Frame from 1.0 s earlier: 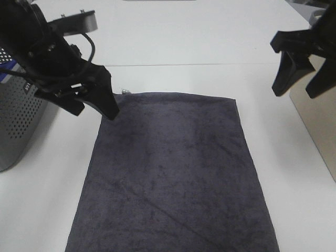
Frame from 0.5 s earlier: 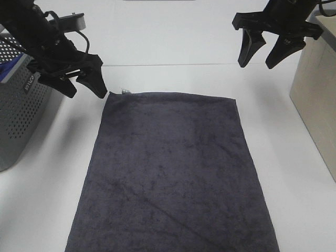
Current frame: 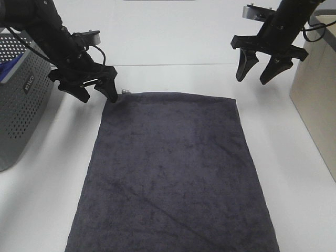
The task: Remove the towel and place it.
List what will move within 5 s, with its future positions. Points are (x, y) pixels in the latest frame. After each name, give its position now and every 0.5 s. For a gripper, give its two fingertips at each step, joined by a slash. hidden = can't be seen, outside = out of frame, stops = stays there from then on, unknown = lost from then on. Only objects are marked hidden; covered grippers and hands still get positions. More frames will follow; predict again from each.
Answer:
dark grey towel: (172, 186) (172, 186) (172, 186) (172, 186) (172, 186) (174, 179) (180, 164) (179, 159) (178, 161) (178, 162) (178, 166)
left gripper: (85, 101)/(114, 101) (93, 100)/(120, 100) (95, 103)/(120, 101) (111, 105)/(134, 102) (119, 106)/(129, 103) (120, 92)/(123, 91) (123, 65)/(126, 63) (128, 51)/(132, 49) (130, 58)/(134, 55) (131, 64)/(135, 62) (135, 70)/(139, 68)
right gripper: (239, 81)/(263, 83) (232, 94)/(253, 98) (227, 103)/(246, 109) (213, 100)/(232, 103) (214, 100)/(223, 101) (220, 84)/(222, 84) (220, 49)/(222, 51) (219, 37)/(221, 41) (218, 45)/(221, 49) (217, 53)/(221, 57) (216, 59)/(220, 62)

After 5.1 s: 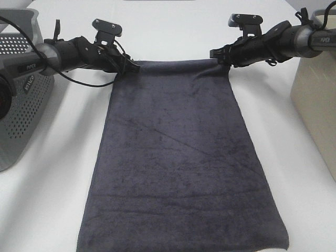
left gripper: (136, 70)/(140, 68) (134, 65)/(138, 62) (129, 43)/(138, 40) (64, 15)/(100, 19) outside outside outside outside outside outside outside
right gripper: (216, 59)/(219, 63) (215, 57)/(219, 62) (205, 28)/(215, 27) (252, 6)/(288, 5) outside outside outside outside outside outside outside

